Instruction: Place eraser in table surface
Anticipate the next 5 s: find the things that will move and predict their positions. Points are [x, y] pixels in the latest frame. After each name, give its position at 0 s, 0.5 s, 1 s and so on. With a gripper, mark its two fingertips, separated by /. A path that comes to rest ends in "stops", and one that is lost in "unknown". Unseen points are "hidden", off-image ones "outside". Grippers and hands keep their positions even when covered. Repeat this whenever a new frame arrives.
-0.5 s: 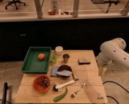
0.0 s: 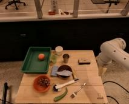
robot's right gripper: [99, 76]/[96, 62] [99, 76]/[96, 62] [99, 76]/[96, 62] [94, 75]/[92, 61] [92, 74]/[91, 61] [90, 73]/[89, 61] [89, 72]/[88, 60] [88, 71]/[86, 58] [88, 69]/[85, 57] stops

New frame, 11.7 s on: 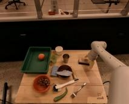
whiteboard eraser with black felt: [84, 62] [84, 62] [84, 62] [84, 62] [85, 57] [86, 57] [87, 59] [88, 64] [88, 67] [87, 70] [86, 74]
robot's right gripper: [89, 69]/[84, 59] [87, 68]/[83, 59] [84, 64]/[83, 62] [83, 63]/[83, 62] [84, 57]/[84, 57] [86, 57]/[85, 56] [87, 59]/[86, 59] [88, 63]/[88, 63] [88, 67]/[87, 66] [87, 70]/[87, 70] [86, 73]/[85, 73]

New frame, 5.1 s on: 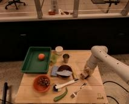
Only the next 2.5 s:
robot's right gripper: [86, 74]/[85, 73] [87, 77]/[83, 73] [90, 80]/[80, 71] [90, 80]/[80, 71] [90, 78]/[80, 69] [91, 76]/[82, 67]

